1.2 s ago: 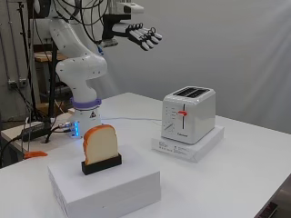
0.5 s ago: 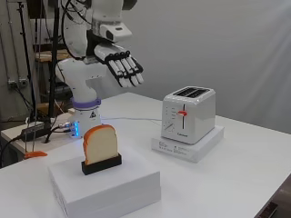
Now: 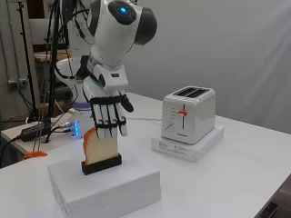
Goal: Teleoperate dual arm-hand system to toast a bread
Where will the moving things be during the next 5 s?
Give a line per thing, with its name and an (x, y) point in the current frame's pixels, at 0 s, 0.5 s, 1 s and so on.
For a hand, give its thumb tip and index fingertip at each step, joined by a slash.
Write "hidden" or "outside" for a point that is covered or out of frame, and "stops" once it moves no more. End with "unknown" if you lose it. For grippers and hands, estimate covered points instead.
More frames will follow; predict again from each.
slice of bread: (101, 147) (100, 147) (133, 121) (181, 91) (195, 80) (197, 79) (199, 82) (198, 89) (198, 92) (197, 95) (197, 95)
five-fingered robot hand: (131, 110)/(124, 134) (111, 129)/(104, 146) (135, 109)/(137, 113) (177, 83)/(190, 85) (189, 73)/(206, 77) (193, 70)/(211, 75) (200, 69)/(218, 75) (207, 69)/(225, 75) (201, 78)/(214, 89) (193, 92)/(201, 110) (189, 114)/(199, 135)

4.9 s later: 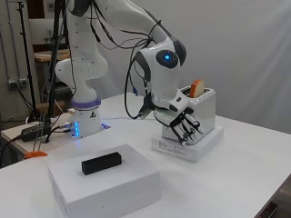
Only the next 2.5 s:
slice of bread: (197, 95) (197, 95) (197, 95) (197, 101) (197, 104) (198, 104)
red toaster lever: (182, 113) (182, 113) (182, 113) (183, 121) (184, 126) (185, 126)
five-fingered robot hand: (192, 111)/(201, 133) (179, 124)/(190, 143) (177, 119)/(189, 136) (181, 117)/(191, 140) (183, 110)/(192, 127) (188, 89)/(199, 91)

